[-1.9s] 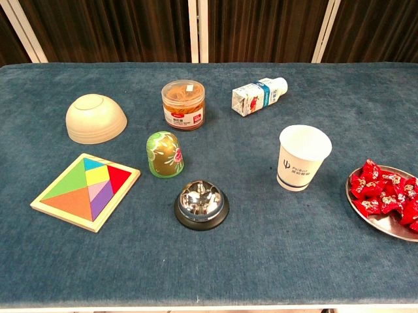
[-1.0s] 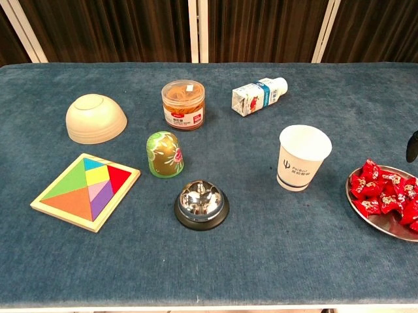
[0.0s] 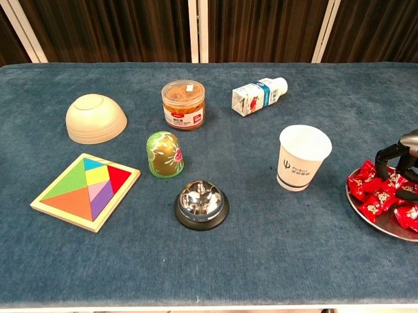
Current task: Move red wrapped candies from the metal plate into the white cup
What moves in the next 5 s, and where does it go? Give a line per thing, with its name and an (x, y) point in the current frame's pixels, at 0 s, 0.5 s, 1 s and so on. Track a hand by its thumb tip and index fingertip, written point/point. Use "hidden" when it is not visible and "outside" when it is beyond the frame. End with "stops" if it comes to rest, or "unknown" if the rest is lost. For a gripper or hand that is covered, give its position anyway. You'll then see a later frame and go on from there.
red wrapped candy: (390, 187) (383, 136) (320, 128) (297, 148) (299, 157) (302, 160) stops
red wrapped candy: (373, 185) (377, 188) (377, 188) (377, 188) (377, 188) (377, 188) (380, 188) (393, 159) (352, 134) (321, 124) (322, 134)
five-fingered robot hand: (396, 193)/(384, 178) (391, 136)/(378, 122) (327, 127)/(315, 115) (309, 134)/(294, 121) (356, 152)/(337, 133) (391, 183)/(370, 161) (383, 198)/(368, 179) (379, 169)/(378, 162) (335, 144)/(336, 140) (305, 136)/(297, 125) (316, 144)/(292, 113)

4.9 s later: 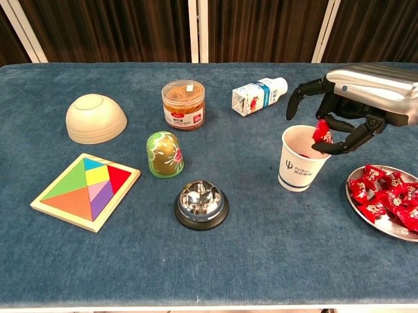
red wrapped candy: (390, 200) (390, 200) (390, 200) (390, 199) (388, 190) (356, 133) (314, 124) (301, 145) (299, 150) stops
red wrapped candy: (372, 211) (372, 211) (372, 211) (372, 211) (372, 211) (372, 211) (372, 211) (372, 211) (372, 211) (374, 205) (368, 171)
five-fingered robot hand: (313, 146)/(289, 119) (330, 135)/(303, 91) (387, 190)/(357, 155) (402, 212)/(378, 185) (393, 202)/(378, 180) (358, 145)/(348, 124) (319, 135)/(306, 117) (328, 142)/(301, 113) (366, 187)/(340, 162) (388, 214)/(368, 195) (372, 178)/(361, 163)

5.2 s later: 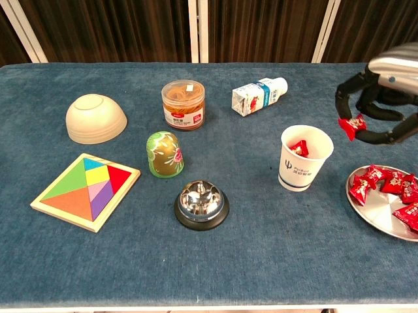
red wrapped candy: (352, 126) (316, 130) (308, 153) stops
red wrapped candy: (359, 189) (359, 189) (359, 189) (359, 189) (361, 195) (363, 194) (347, 126) (316, 121) (306, 146) (306, 151) (306, 151)
five-fingered robot hand: (355, 134)/(346, 119) (320, 132)/(306, 121) (355, 137)/(332, 114) (381, 189)/(363, 173) (372, 197)/(353, 180) (369, 198)/(356, 182) (352, 134)/(343, 115) (324, 127)/(311, 111) (345, 129)/(323, 107) (384, 168)/(361, 145) (385, 184)/(367, 166)

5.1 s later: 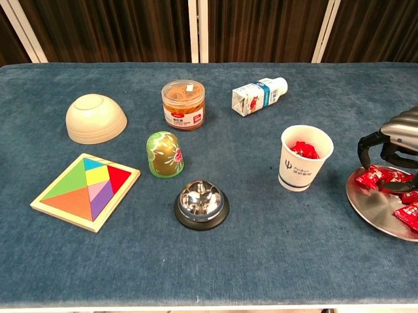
red wrapped candy: (370, 177) (371, 173) (365, 102) (312, 124) (302, 144) stops
red wrapped candy: (393, 183) (392, 181) (392, 181) (392, 181) (392, 181) (392, 181) (391, 180) (390, 179) (370, 162) (320, 122) (308, 136)
five-fingered robot hand: (383, 186)/(367, 168) (374, 179)/(363, 168) (370, 110)/(358, 97) (315, 131)/(305, 119) (337, 141)/(311, 117) (406, 172)/(383, 152) (401, 184)/(380, 165) (396, 185)/(381, 170) (372, 169)/(366, 156) (323, 129)/(317, 115) (312, 133)/(296, 122)

